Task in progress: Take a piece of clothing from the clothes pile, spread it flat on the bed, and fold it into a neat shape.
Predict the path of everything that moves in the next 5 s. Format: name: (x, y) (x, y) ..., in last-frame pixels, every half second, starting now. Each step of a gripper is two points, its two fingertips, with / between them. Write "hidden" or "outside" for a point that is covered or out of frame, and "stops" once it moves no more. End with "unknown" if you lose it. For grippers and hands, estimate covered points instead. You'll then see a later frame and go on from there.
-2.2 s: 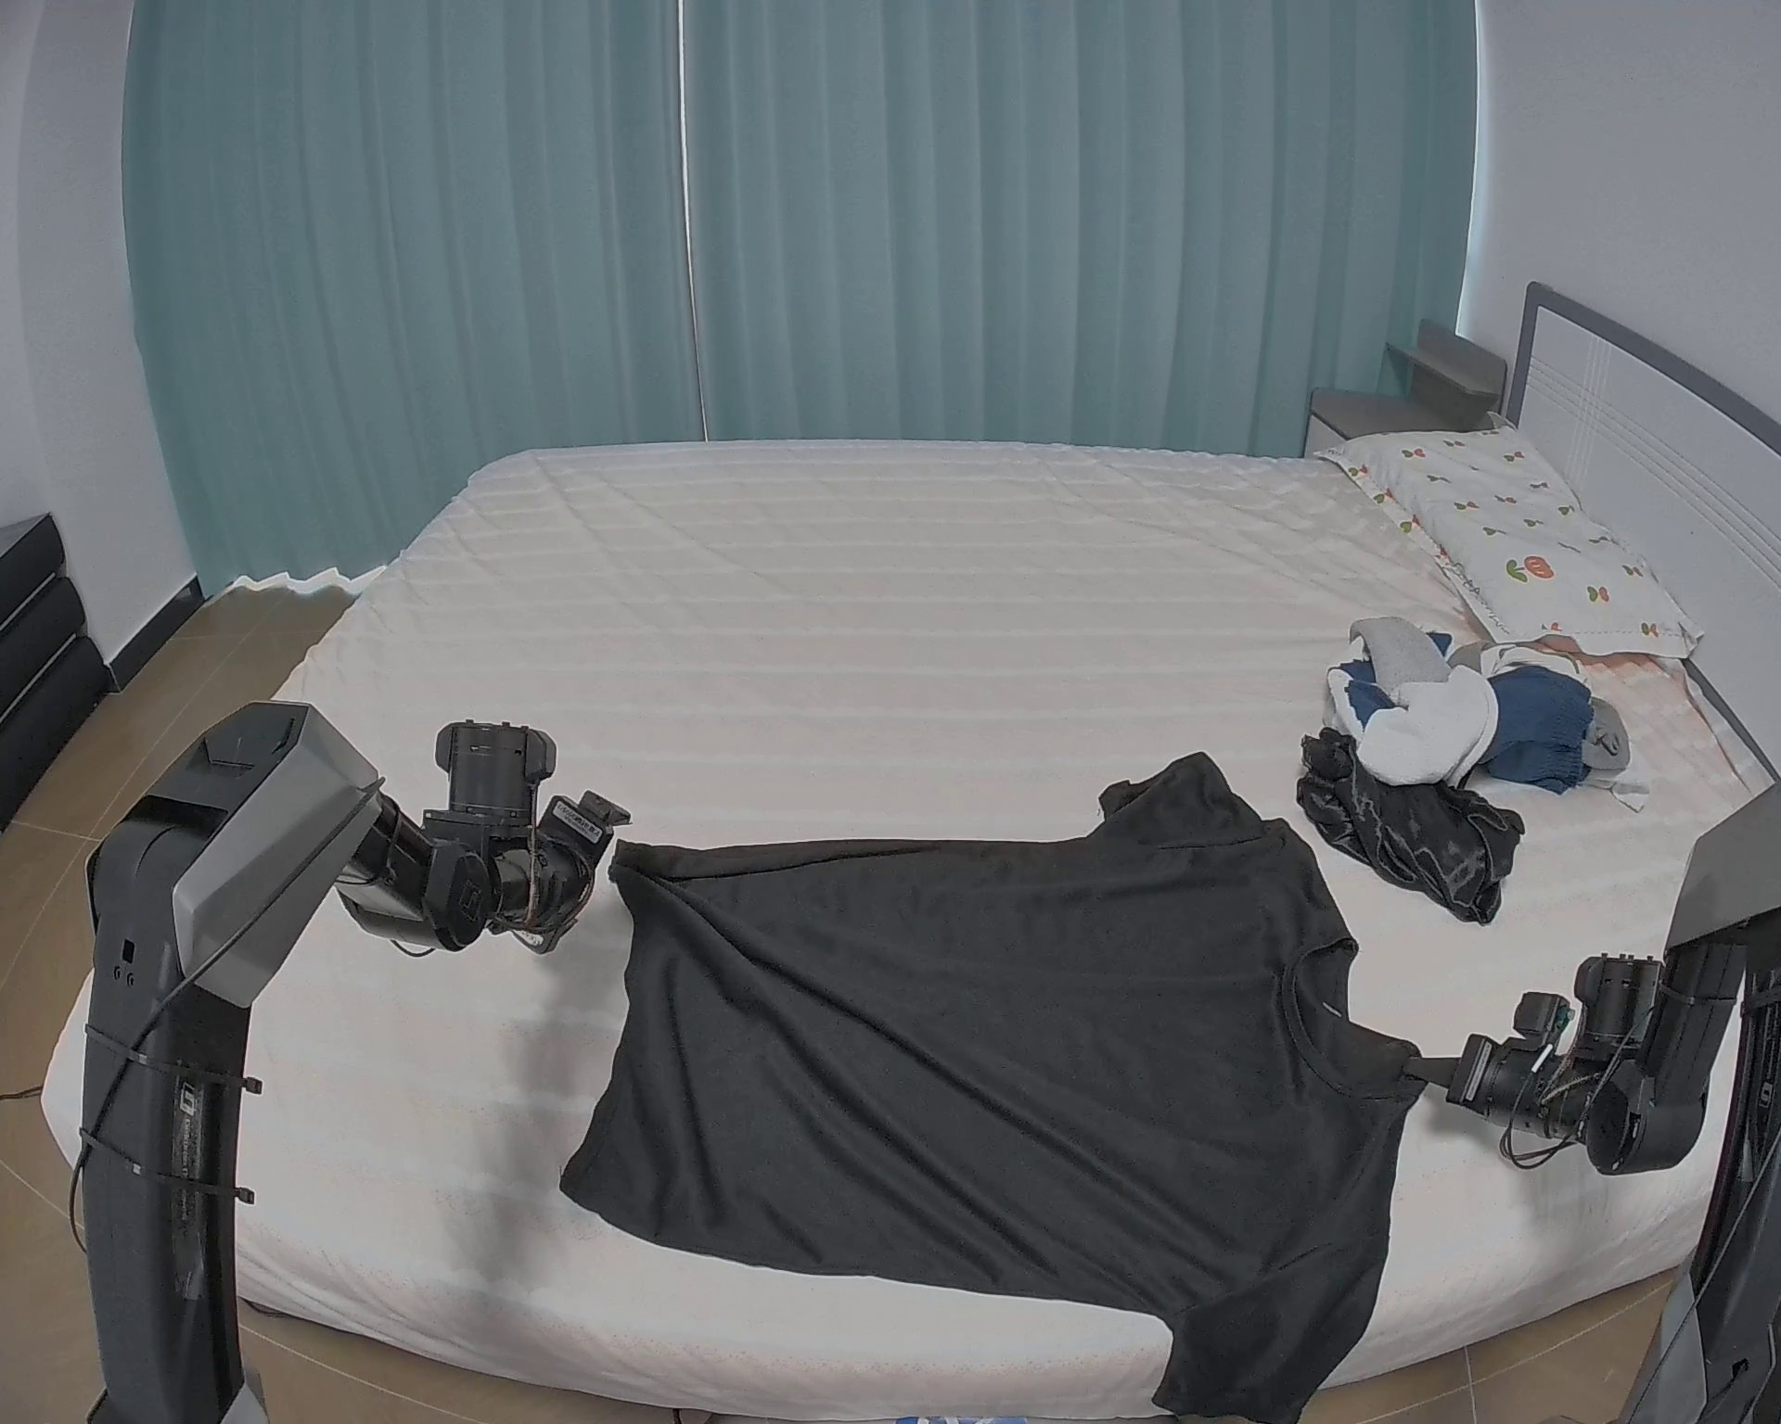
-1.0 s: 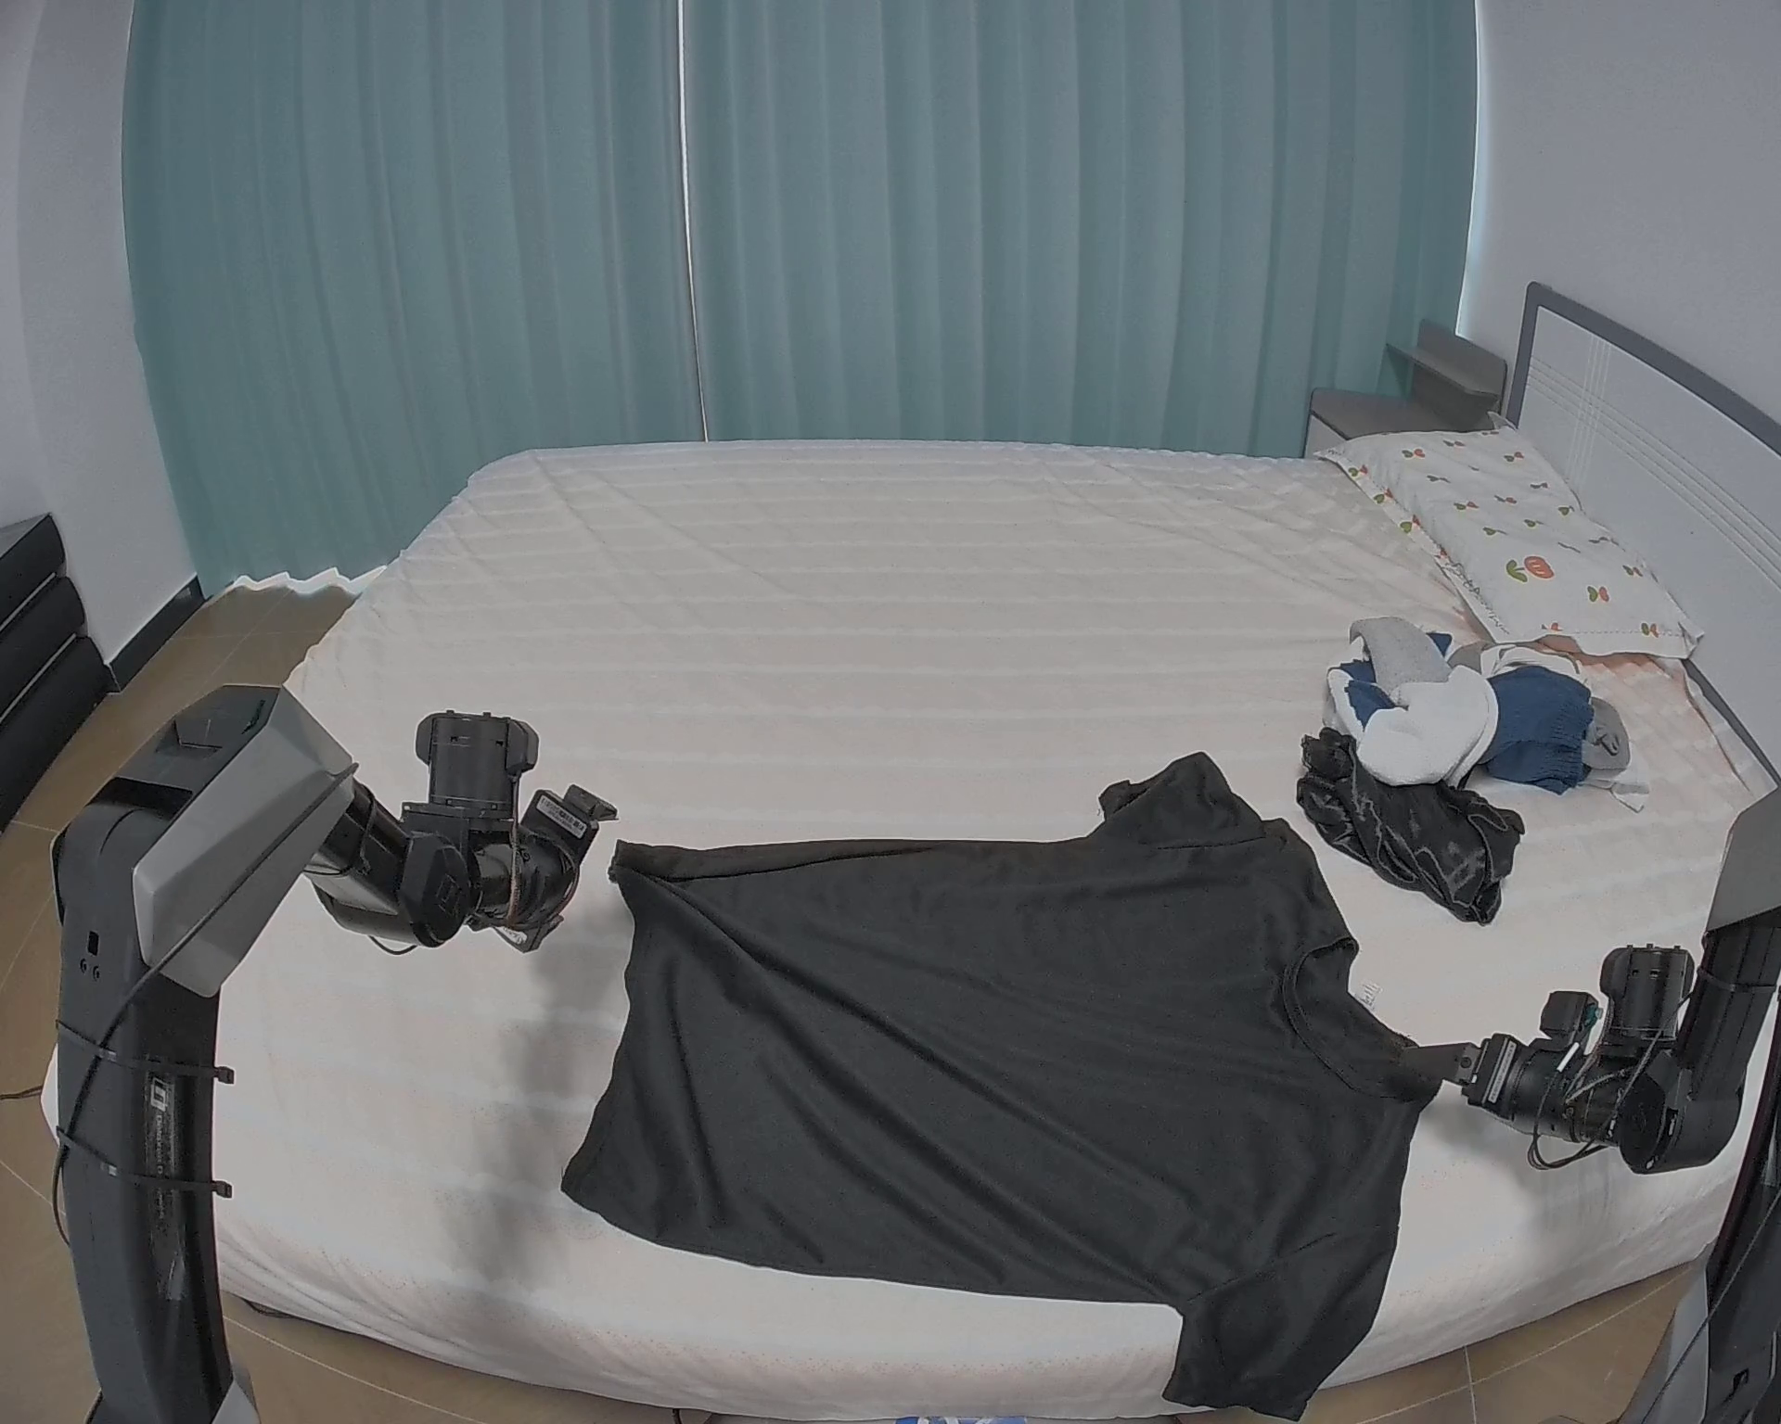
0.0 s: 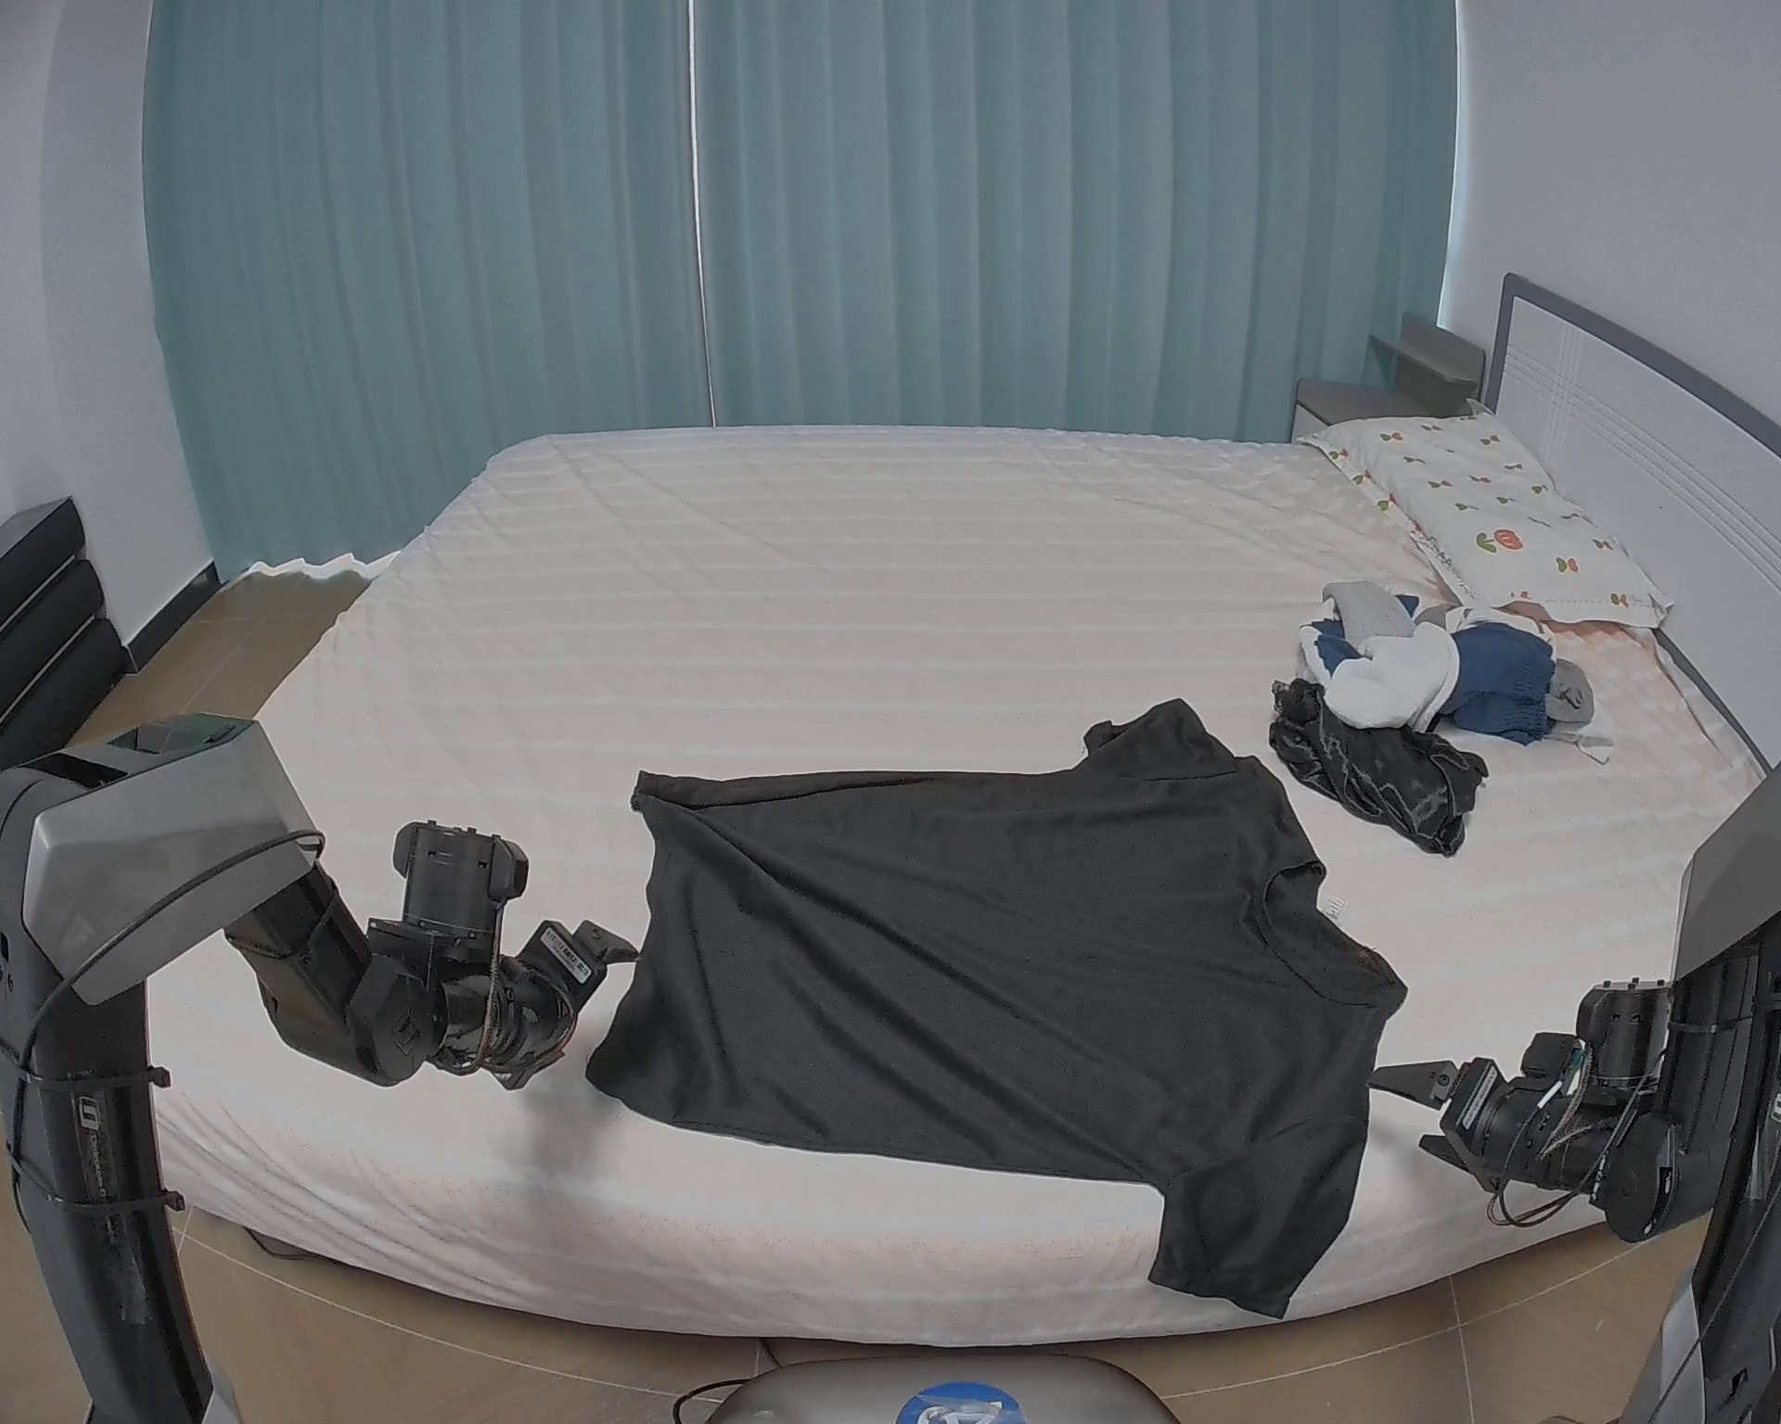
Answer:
black T-shirt: (1027, 976) (1028, 976) (1029, 976) (1023, 978) (1015, 986) (1013, 987) (1012, 989) (1008, 1000) (1005, 1010) stops
robot's left gripper: (563, 1046)/(635, 953) (580, 1069)/(668, 990) (611, 1063)/(629, 1051) (578, 1122)/(585, 1118) (533, 1159)/(540, 1156) (533, 1160)/(540, 1158) (533, 1161)/(541, 1158) (526, 1180)/(533, 1178) (516, 1200)/(524, 1198) (516, 1212)/(523, 1210) (471, 1181)/(591, 1143)
robot's right gripper: (1379, 1071)/(1427, 1133) (1373, 1087)/(1423, 1149) (1376, 1097)/(1428, 1154) (1374, 1116)/(1432, 1166) (1355, 1150)/(1421, 1181) (1307, 1165)/(1377, 1189) (1327, 1174)/(1343, 1179) (1366, 1190)/(1370, 1191) (1390, 1195)/(1395, 1196) (1386, 1198)/(1397, 1200) (1357, 1145)/(1427, 1175)

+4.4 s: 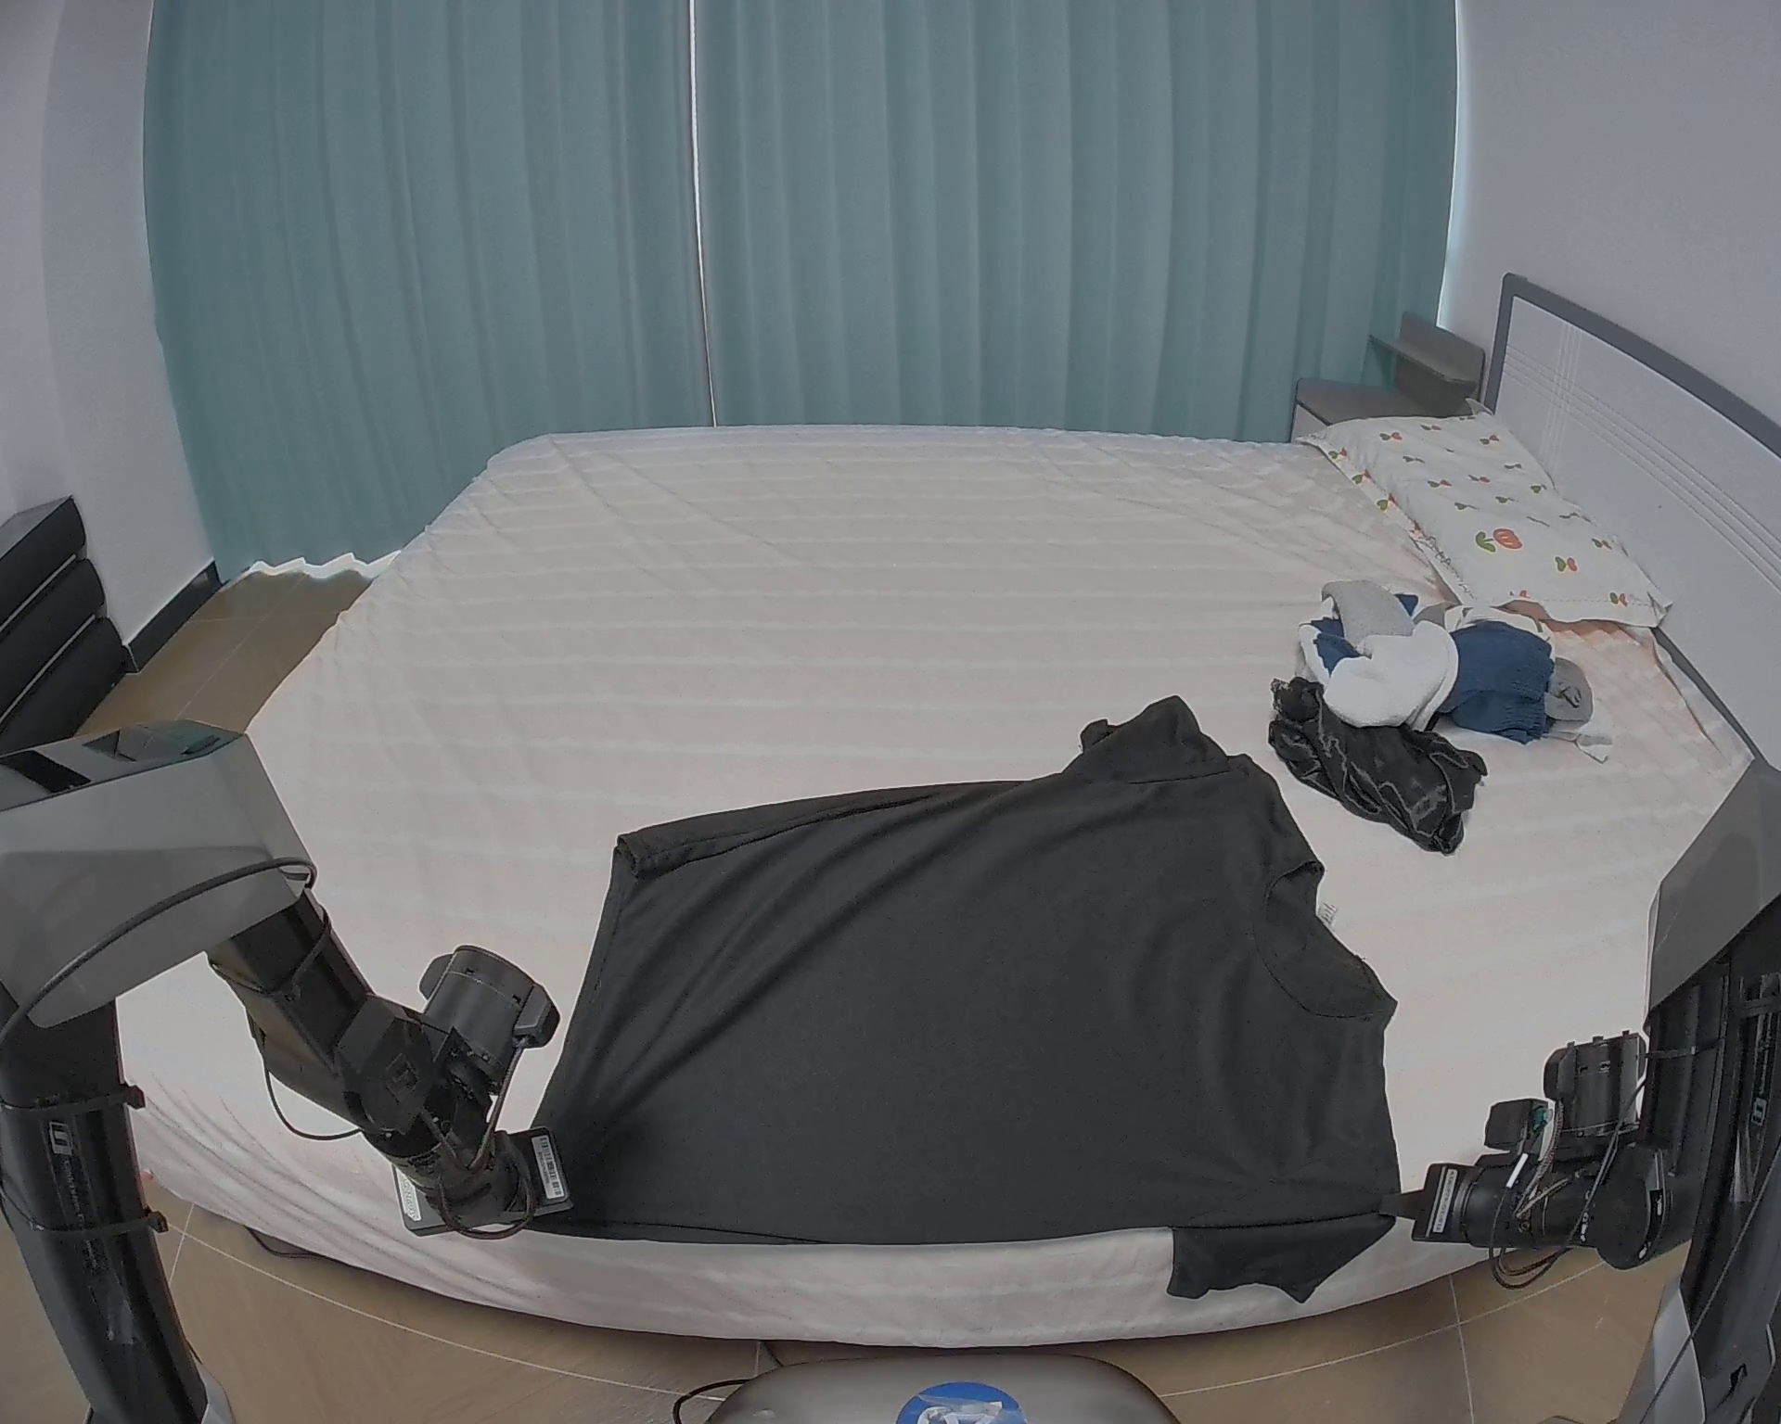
black T-shirt: (1002, 1018) (1001, 1020) (999, 1023) (1001, 1047) (1004, 1075) (1007, 1104) stops
robot's left gripper: (513, 1215)/(521, 1213) (469, 1193)/(590, 1159) (495, 1104)/(599, 1031) (514, 1052)/(606, 965) (533, 1022)/(616, 930) (575, 957)/(653, 867) (622, 956)/(702, 874) (603, 876)/(656, 779) (548, 863)/(597, 771) (579, 900)/(644, 821) (599, 895)/(670, 823)
robot's right gripper: (1390, 1201)/(1395, 1201) (1356, 1158)/(1429, 1182) (1360, 1126)/(1426, 1159) (1356, 1127)/(1422, 1159) (1352, 1131)/(1419, 1163) (1347, 1136)/(1412, 1172) (1337, 1155)/(1403, 1190) stops

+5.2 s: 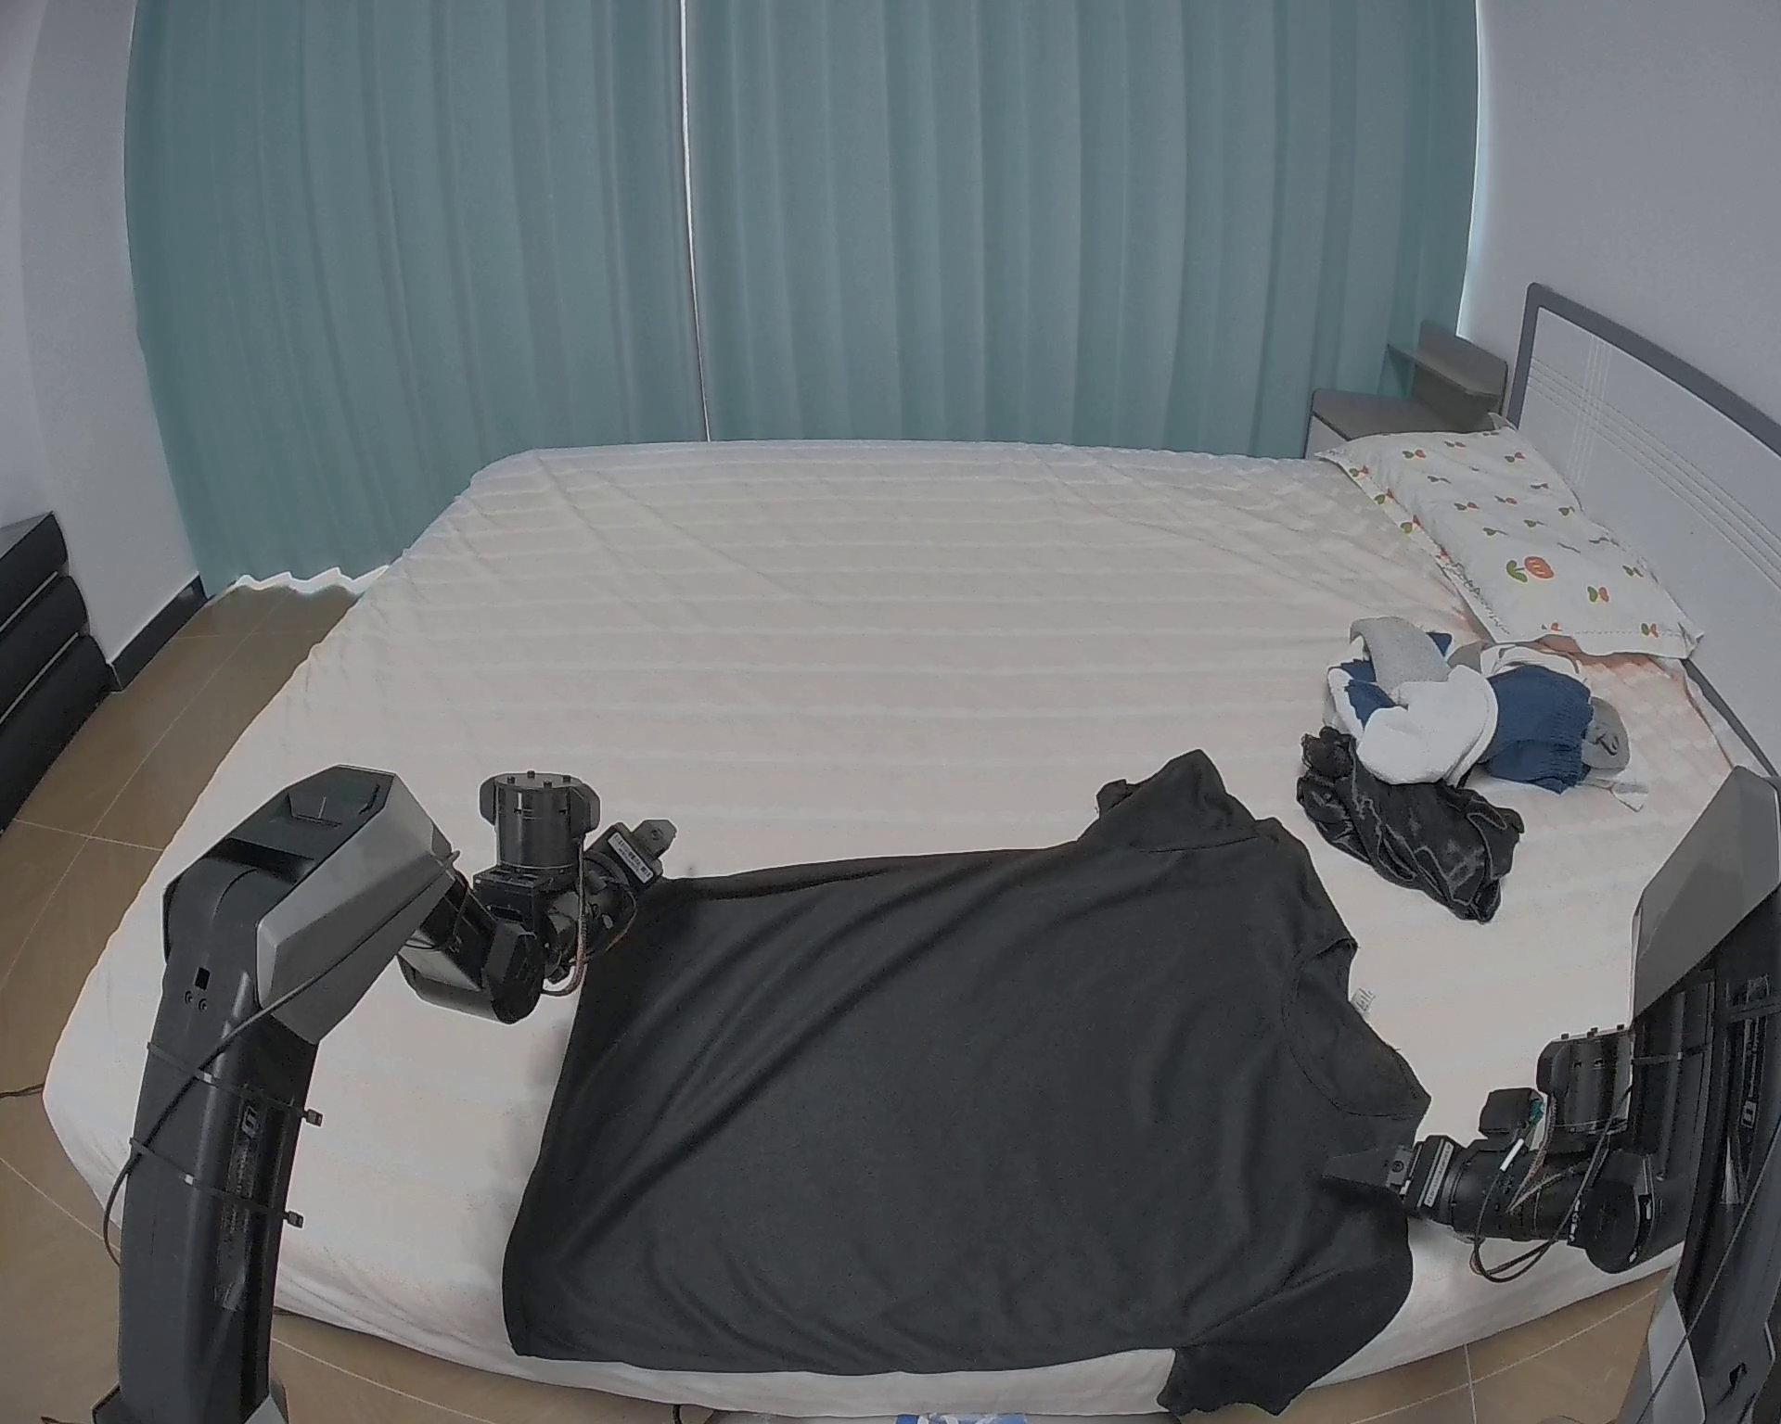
black T-shirt: (1005, 1107) (1005, 1107) (993, 1101) (985, 1099) (985, 1099) (987, 1101) (988, 1100) (987, 1075) (985, 1034) stops
robot's left gripper: (598, 899)/(671, 830) (616, 868)/(620, 864) (590, 848)/(594, 844) (573, 841)/(577, 837) (570, 837)/(574, 833) (532, 884)/(599, 810) (506, 954)/(578, 870) (540, 1092)/(614, 1001) (529, 1136)/(606, 1049) stops

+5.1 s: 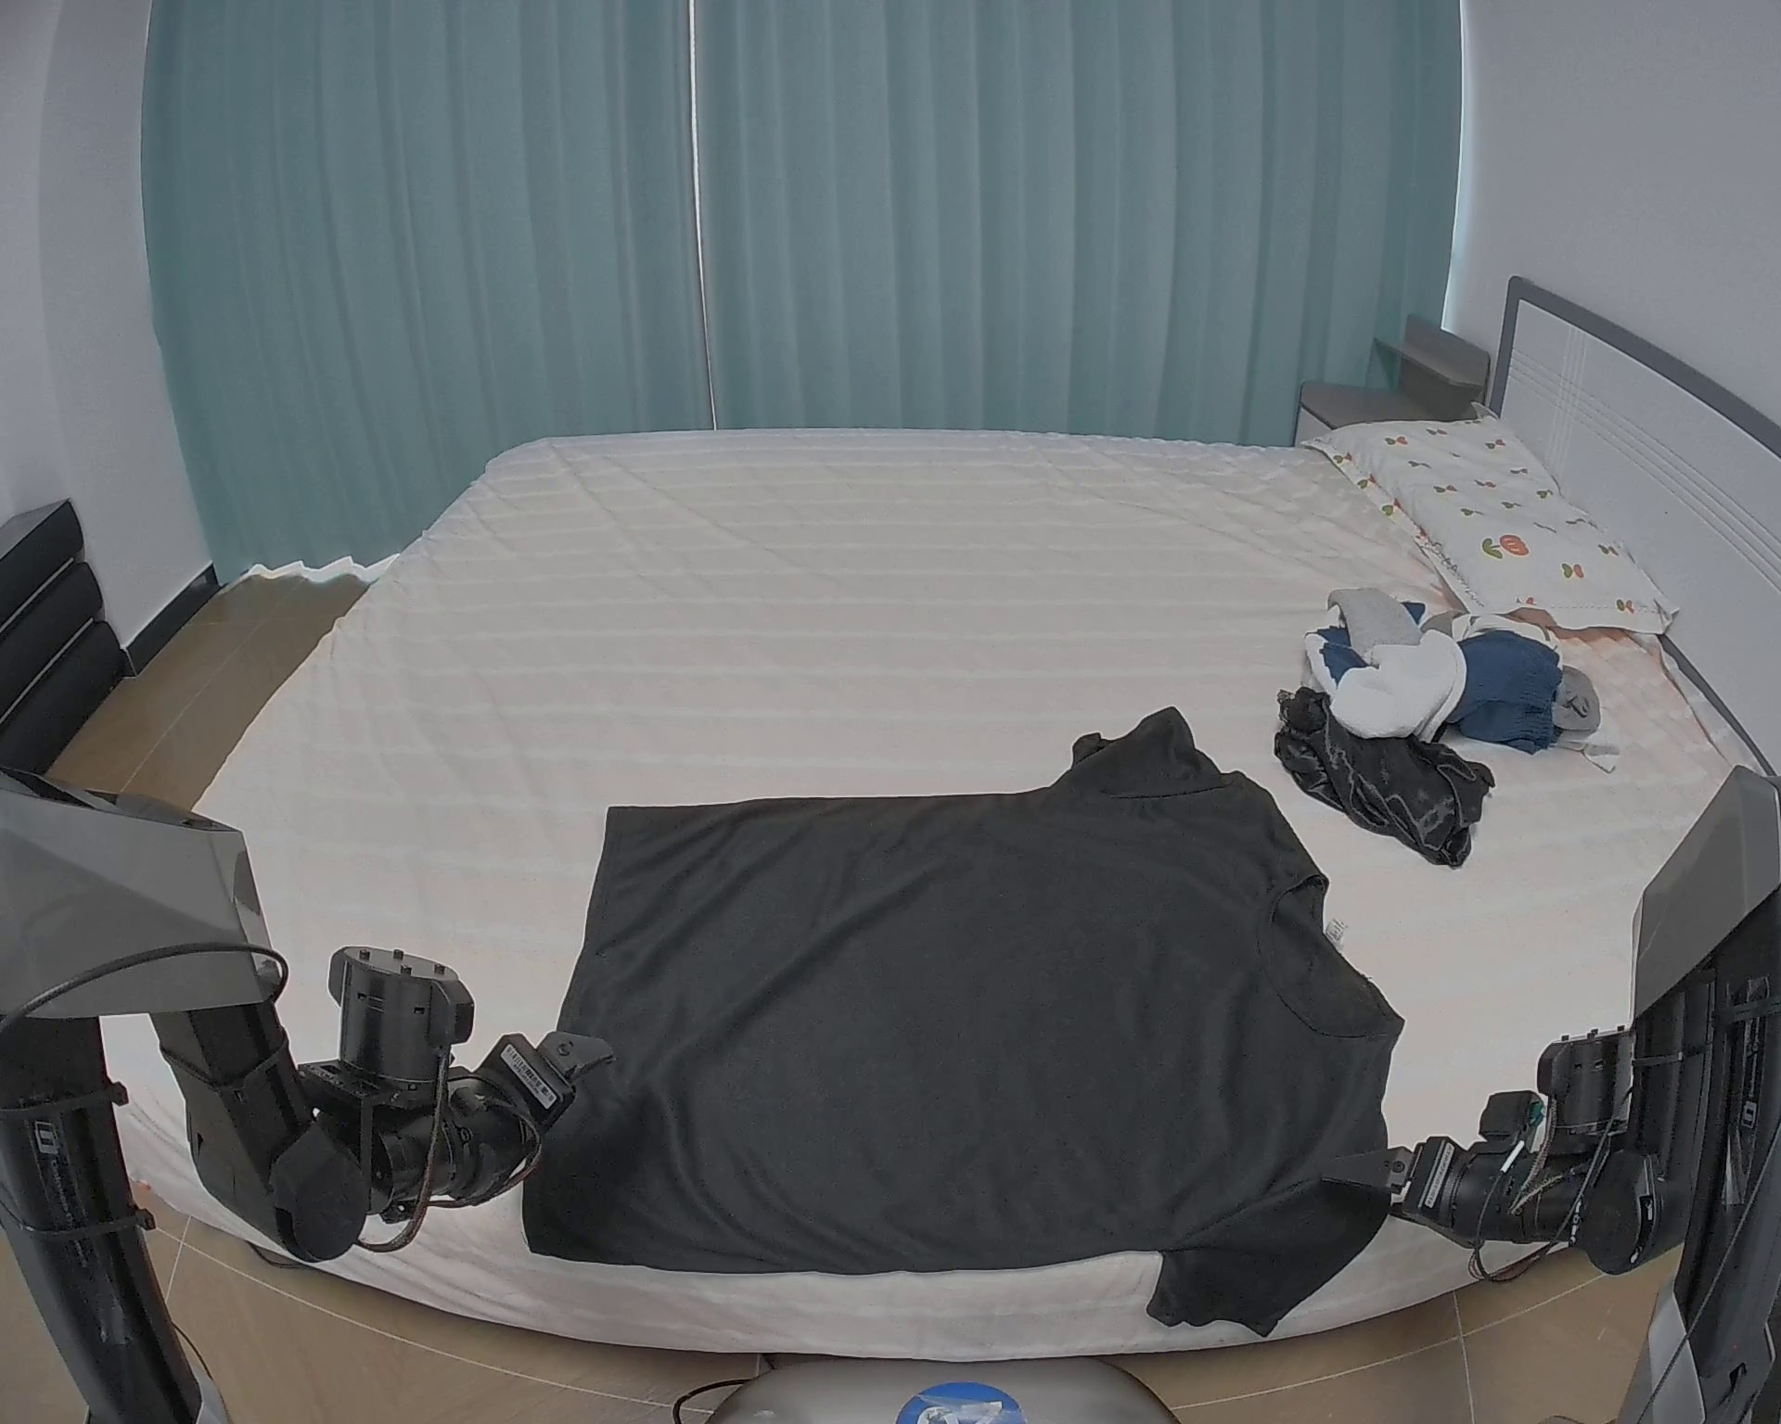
black T-shirt: (985, 1026) (970, 1029) (952, 1040) (952, 1040) (952, 1040) (952, 1040) (953, 1039) (954, 1038) (954, 1031) (954, 1016) (954, 1010)
robot's left gripper: (533, 1141)/(608, 1052) (533, 1144)/(610, 1057) (488, 1136)/(575, 1084) (465, 1224)/(569, 1224) (494, 1240)/(604, 1253) (522, 1252)/(590, 1260) (531, 1247)/(537, 1246) (536, 1214)/(541, 1212) (531, 1206)/(536, 1204) (532, 1168)/(536, 1165) (534, 1156)/(539, 1152)
robot's right gripper: (1334, 1168)/(1399, 1207) (1334, 1167)/(1399, 1207) (1334, 1168)/(1398, 1207) (1334, 1168)/(1398, 1207) (1333, 1169)/(1398, 1208) (1333, 1169)/(1397, 1208) (1333, 1167)/(1398, 1205) (1280, 1112)/(1353, 1139) (1296, 1097)/(1343, 1115) (1325, 1000)/(1329, 1001) (1283, 959)/(1348, 995)

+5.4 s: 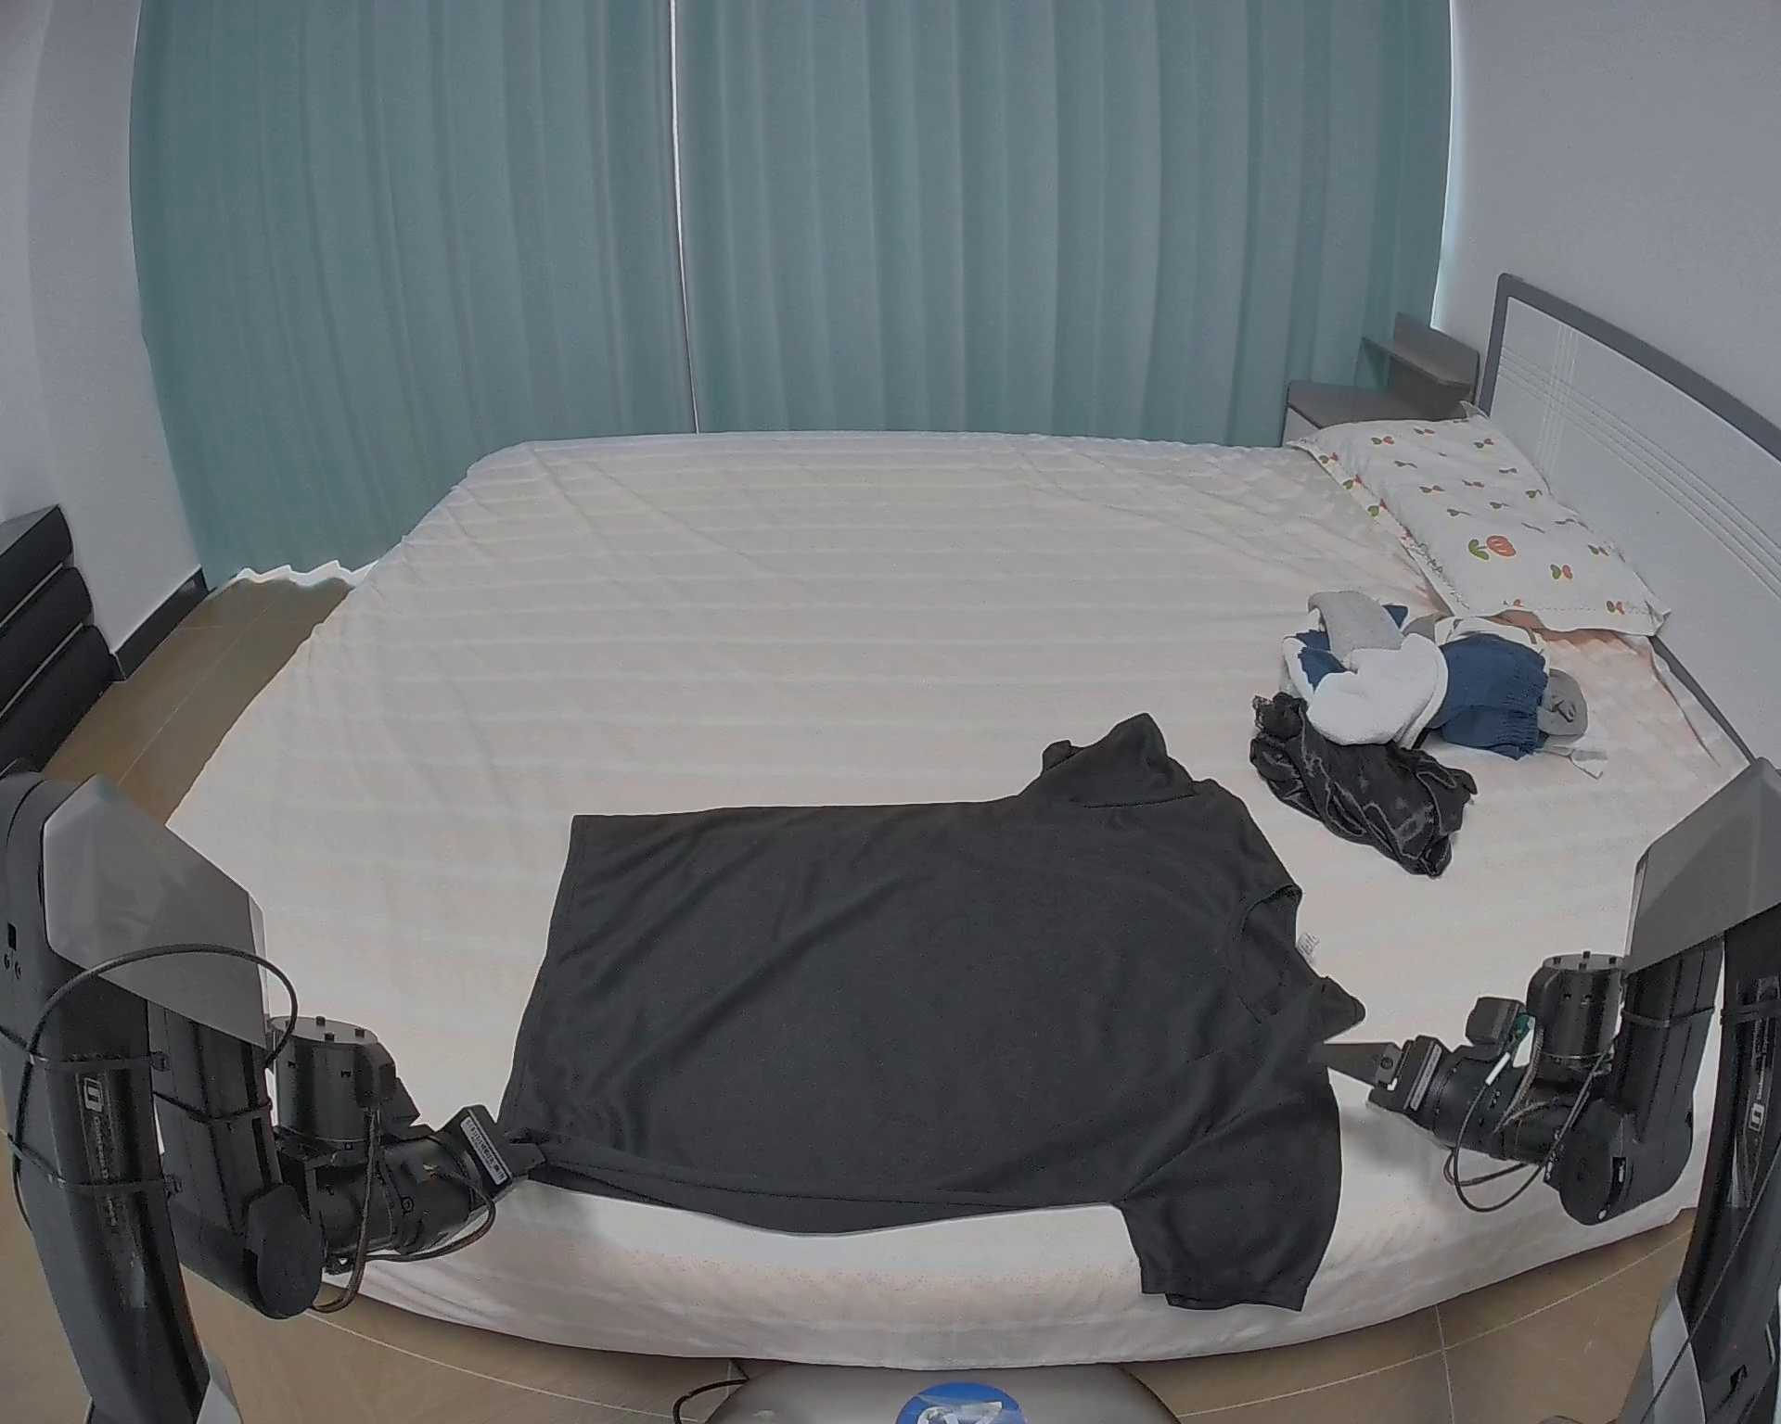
black T-shirt: (954, 1010) (954, 1010) (954, 1010) (954, 1010) (957, 1007) (957, 1009) (952, 1035) (943, 1065) (938, 1096) (938, 1070) (938, 1045)
robot's left gripper: (534, 1156)/(538, 1152) (534, 1161)/(538, 1157) (534, 1161)/(538, 1158) (534, 1161)/(538, 1158) (524, 1157)/(528, 1154) (499, 1173)/(504, 1171) (475, 1224)/(481, 1222) (463, 1286)/(470, 1285) (447, 1335)/(455, 1336) (443, 1302)/(449, 1303) (444, 1239)/(450, 1239)
robot's right gripper: (1319, 1044)/(1375, 1086) (1271, 1150)/(1339, 1171) (1270, 1153)/(1342, 1174) (1272, 1157)/(1333, 1173) (1333, 1192)/(1337, 1192) (1350, 1175)/(1354, 1176) (1367, 1227)/(1372, 1227) (1382, 1251)/(1387, 1251) (1394, 1271)/(1398, 1270) (1399, 1232)/(1404, 1231) (1393, 1163)/(1398, 1163)

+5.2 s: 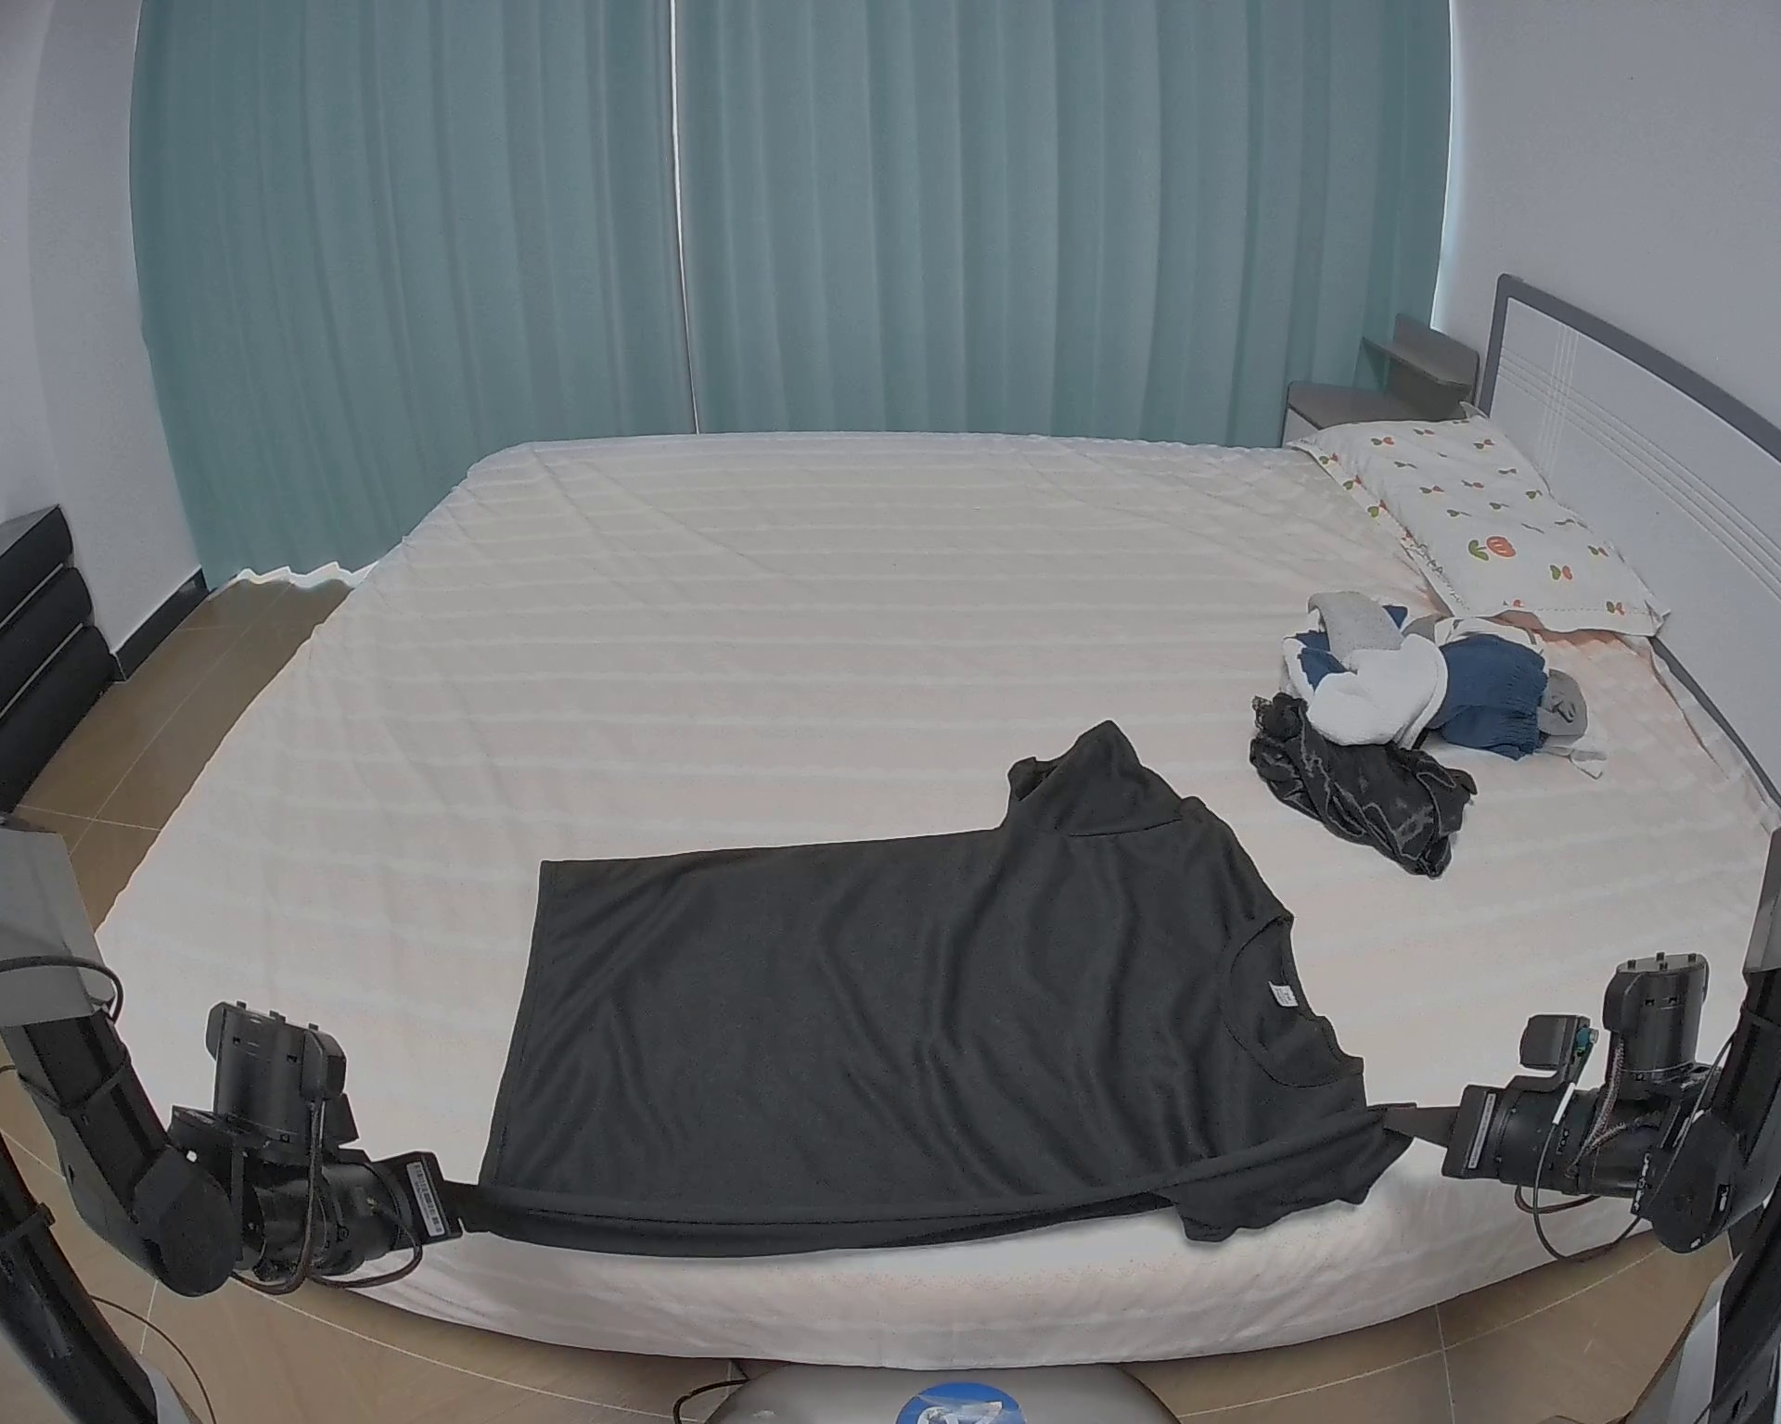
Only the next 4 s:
robot's left gripper: (442, 1205)/(448, 1203) (437, 1141)/(443, 1139) (436, 1126)/(441, 1123) (463, 1104)/(469, 1101) (486, 1082)/(491, 1078) (506, 1080)/(511, 1076) (511, 1073)/(516, 1069) (498, 1093)/(539, 1060) (467, 1104)/(549, 1030)
robot's right gripper: (1394, 1111)/(1398, 1112) (1393, 1084)/(1397, 1084) (1388, 1078)/(1391, 1079) (1366, 1038)/(1370, 1038) (1342, 1021)/(1346, 1022) (1322, 1027)/(1325, 1029) (1313, 1028)/(1317, 1030) (1295, 1028)/(1321, 1045) (1301, 1008)/(1357, 1049)

